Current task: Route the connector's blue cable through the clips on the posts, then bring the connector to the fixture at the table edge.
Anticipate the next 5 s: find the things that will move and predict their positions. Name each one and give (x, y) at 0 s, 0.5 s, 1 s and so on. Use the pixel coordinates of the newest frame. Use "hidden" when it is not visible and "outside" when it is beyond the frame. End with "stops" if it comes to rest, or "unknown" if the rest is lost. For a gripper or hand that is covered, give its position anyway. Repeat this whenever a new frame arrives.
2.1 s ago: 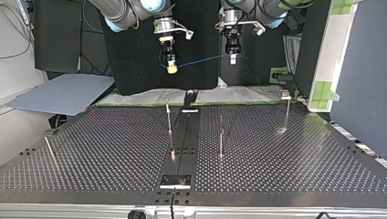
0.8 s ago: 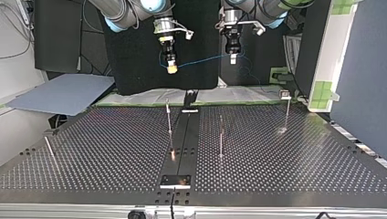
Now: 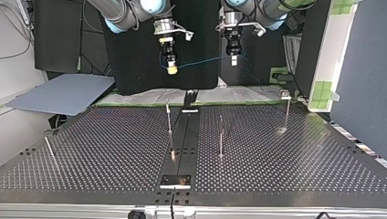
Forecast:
thin blue cable: (223, 57) (223, 55) (222, 56) (223, 63) (218, 76) (215, 91) (215, 99) (215, 106) (214, 113) (213, 114) (213, 118)
robot's left gripper: (234, 64) (235, 63) (234, 67) (242, 71) (244, 85) (244, 100) (253, 116) (248, 122) (246, 131) (243, 133) (244, 141)
robot's right gripper: (173, 70) (177, 64) (177, 63) (176, 74) (166, 88) (162, 102) (160, 111) (158, 115) (158, 116) (156, 120) (156, 128)

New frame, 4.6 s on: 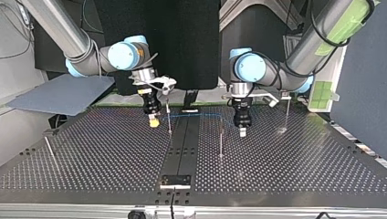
thin blue cable: (213, 114) (213, 119) (213, 123) (212, 126) (212, 125) (213, 125) (215, 125) (216, 126) stops
robot's left gripper: (243, 135) (243, 140) (246, 146) (246, 149) (248, 150) (248, 144) (247, 138) (238, 122) (238, 115) (233, 114) (235, 121)
robot's right gripper: (156, 121) (156, 130) (152, 140) (153, 142) (153, 141) (153, 141) stops

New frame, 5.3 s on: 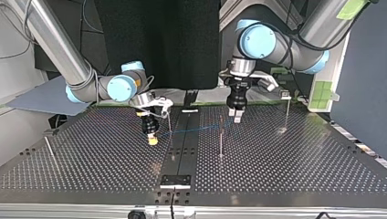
robot's left gripper: (235, 118) (234, 115) (233, 114) (230, 113) (226, 112) (226, 112) (227, 110) (222, 110) (205, 107) (188, 107) (196, 115)

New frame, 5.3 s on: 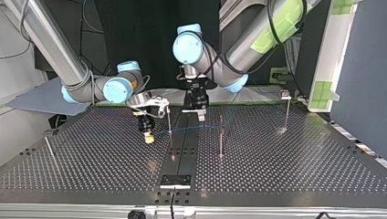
robot's left gripper: (202, 116) (202, 119) (201, 125) (204, 132) (206, 135) (207, 137) (205, 137) (206, 136) (206, 135) (204, 134) (204, 133)

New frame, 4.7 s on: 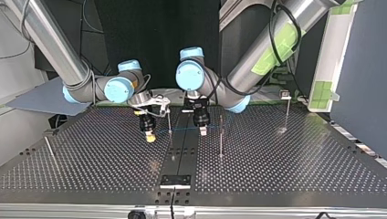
thin blue cable: (218, 126) (218, 126) (218, 126) (218, 126) (217, 122) (216, 119) (216, 117) (216, 115) (215, 114) (213, 113) (212, 111)
robot's left gripper: (204, 133) (203, 133) (203, 132) (202, 132) (196, 126) (194, 113) (192, 108) (195, 100) (194, 97) (195, 95) (192, 97)
robot's right gripper: (152, 136) (151, 136) (152, 136) (152, 135) (150, 129) (152, 121) (151, 119) (152, 113) (156, 100) (151, 88) (143, 94)

